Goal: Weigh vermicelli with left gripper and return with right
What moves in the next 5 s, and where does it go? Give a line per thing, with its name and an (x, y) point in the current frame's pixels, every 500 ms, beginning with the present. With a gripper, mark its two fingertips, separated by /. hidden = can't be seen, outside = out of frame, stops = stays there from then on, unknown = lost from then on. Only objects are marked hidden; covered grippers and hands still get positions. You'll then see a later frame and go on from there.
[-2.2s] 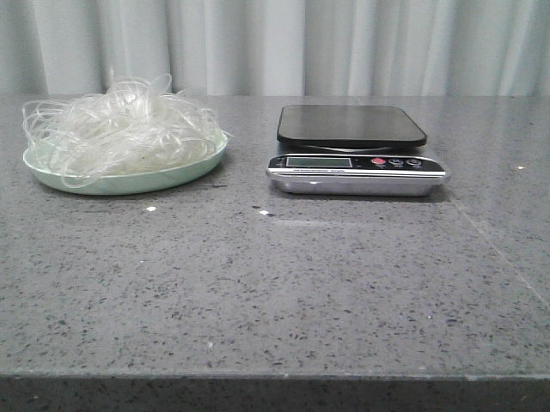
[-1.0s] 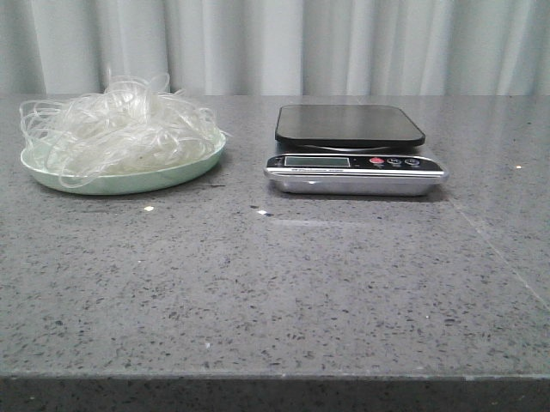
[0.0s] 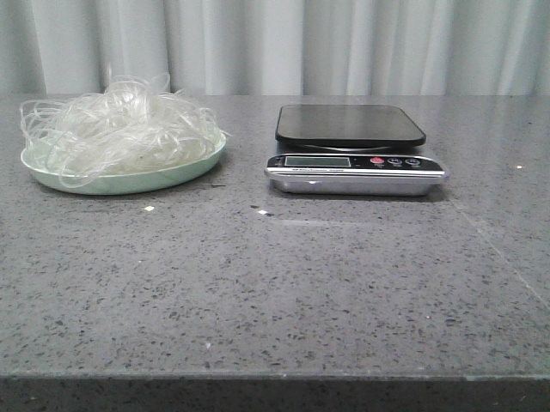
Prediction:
white vermicelli bundle: (123, 130) (123, 130) (122, 132) (122, 133) (125, 134) (168, 123) (270, 94) (321, 83) (321, 89) (317, 93) (317, 93)
left gripper: outside outside outside (75, 98)/(140, 106) (100, 107)/(138, 112) (160, 95)/(178, 99) (262, 51)/(283, 52) (308, 28)/(347, 23) (302, 27)/(365, 12) outside outside

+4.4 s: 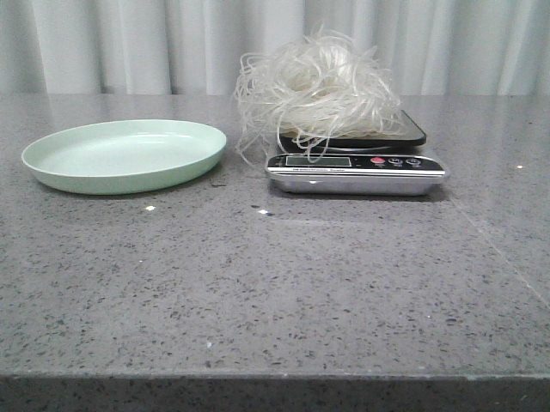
white vermicelli bundle: (317, 93) (317, 93) (317, 93) (317, 93) (317, 93) (317, 93) (317, 93) (317, 93) (317, 96) (315, 101) (267, 32)
right gripper: outside outside outside outside outside outside outside (301, 12)/(363, 19) (302, 40)/(357, 42) (305, 88)/(348, 81) outside

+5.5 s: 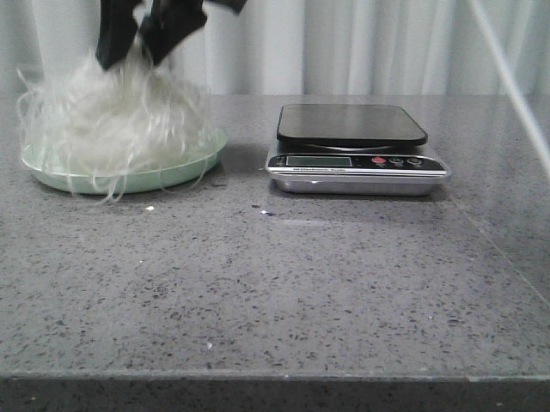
right gripper: (106, 69)/(150, 66) (102, 97)/(174, 100) outside outside outside outside outside outside outside outside outside

